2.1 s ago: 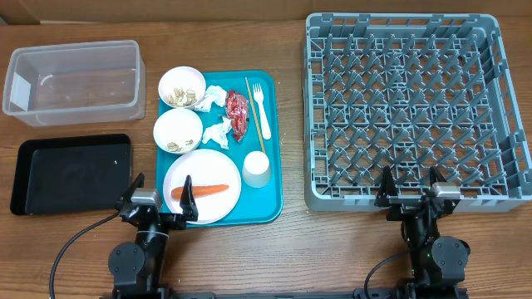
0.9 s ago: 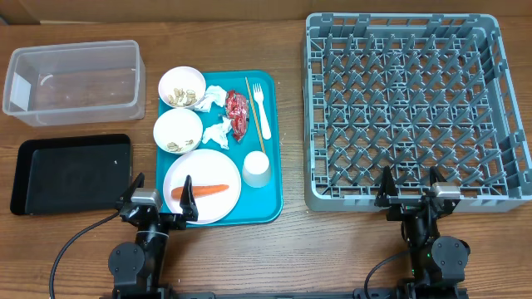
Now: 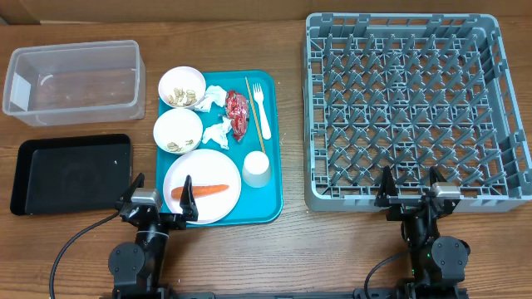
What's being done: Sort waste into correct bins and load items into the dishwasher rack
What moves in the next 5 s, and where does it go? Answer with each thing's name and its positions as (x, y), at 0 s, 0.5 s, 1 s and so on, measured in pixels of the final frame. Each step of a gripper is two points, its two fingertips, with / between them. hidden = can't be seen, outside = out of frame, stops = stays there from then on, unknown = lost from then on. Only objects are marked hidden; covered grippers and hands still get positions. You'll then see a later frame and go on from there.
robot's left gripper: (144, 175)/(188, 177) (178, 174)/(211, 186) (159, 161)/(197, 158) (136, 189)/(172, 158) (176, 217)/(195, 174) (185, 215)/(198, 175) (190, 205)/(203, 167) (198, 216)/(206, 179) (191, 216)/(197, 184) (192, 205)/(194, 191) (194, 203)/(196, 194)

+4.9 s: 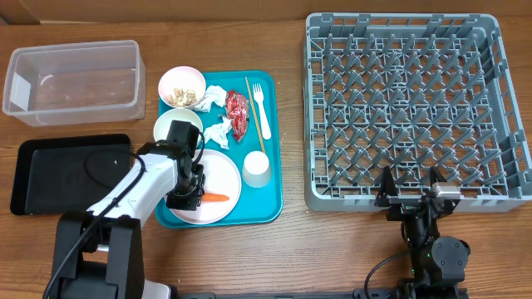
orange carrot: (200, 196) (200, 197) (152, 168) (114, 162) (82, 169) (89, 186) (89, 186) hidden (89, 185) stops
robot's left gripper: (194, 203)/(196, 193) (193, 202)/(196, 193) (159, 167)/(162, 157) (83, 169)/(84, 158) (73, 176)/(75, 166) (67, 203)/(77, 165) (68, 177)/(85, 139) (159, 123)/(197, 108) (185, 132)/(220, 126) (186, 131)/(209, 128) (187, 133)/(208, 130)

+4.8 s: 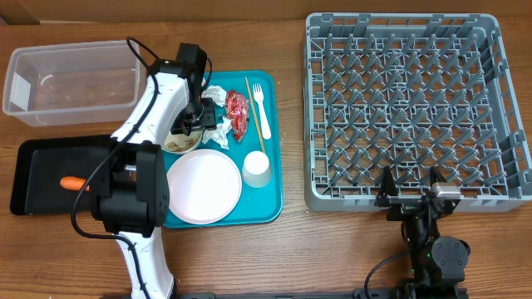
white bowl: (178, 131) (178, 131) (177, 131) (177, 131) (175, 133) (172, 125) (155, 111) (116, 117) (88, 136) (90, 152) (90, 151)
rice and food scraps: (179, 141) (179, 141) (178, 141) (177, 141) (175, 143) (173, 135) (157, 120) (119, 127) (88, 148) (88, 162) (87, 161)
robot's left gripper: (187, 131)/(208, 128) (187, 133)/(208, 130) (188, 135)/(205, 133) (188, 137)/(205, 135) (198, 135)/(198, 135) (196, 123)/(197, 122) (180, 98)/(180, 98) (126, 101)/(126, 101) (93, 120)/(93, 119) (86, 135)/(86, 135) (77, 136)/(77, 136)

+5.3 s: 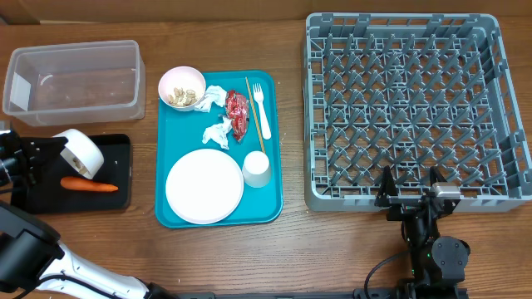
white bowl: (79, 154) (76, 146) (74, 144) (73, 144) (74, 144) (69, 143) (68, 145) (67, 147) (70, 147) stops
rice and food scraps: (78, 164) (83, 168) (88, 170) (93, 171) stops
robot's left gripper: (67, 139)/(67, 139) (63, 132)/(63, 132) (64, 132)/(64, 132) (61, 133)/(61, 133) (60, 134)/(60, 133) (56, 133)/(56, 133) (55, 133)/(55, 133) (51, 136)/(51, 136) stops

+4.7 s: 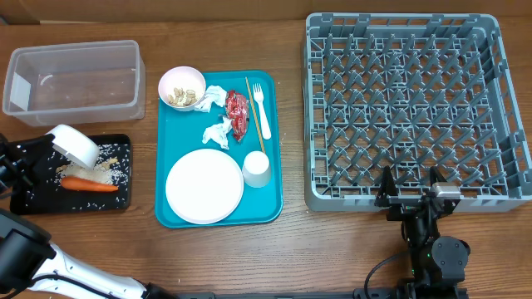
white bowl: (74, 146) (68, 141) (79, 133) (141, 119) (155, 124) (169, 128) (180, 132) stops
robot's left gripper: (53, 136)/(53, 136) (50, 136)/(50, 136) (61, 118)/(61, 118) (169, 108)/(169, 108) (200, 115)/(201, 115) (201, 120)/(201, 120) (197, 123)/(204, 120) (183, 76)/(222, 69) (188, 80)/(218, 79) (187, 87)/(218, 88) (183, 89)/(208, 90)

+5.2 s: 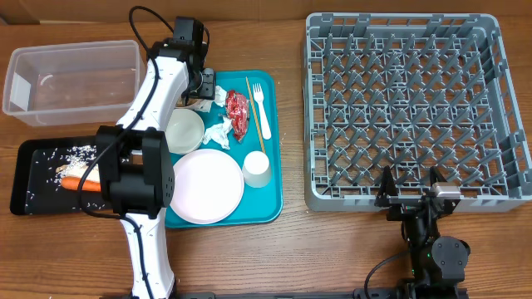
pink bowl with peanut shells: (182, 88) (182, 88) (182, 88) (182, 88) (181, 88) (181, 88) (182, 90) (189, 90) (182, 62) (140, 71) (55, 97)
robot's left gripper: (185, 90)/(209, 92) (188, 93)/(211, 95) (189, 91)/(210, 92) (191, 90)/(208, 90) (192, 96)/(209, 96) (195, 96)/(206, 96) (206, 96)/(209, 96) (209, 87)/(209, 87) (205, 52)/(205, 52) (155, 56)/(156, 56) (63, 72)/(63, 72)

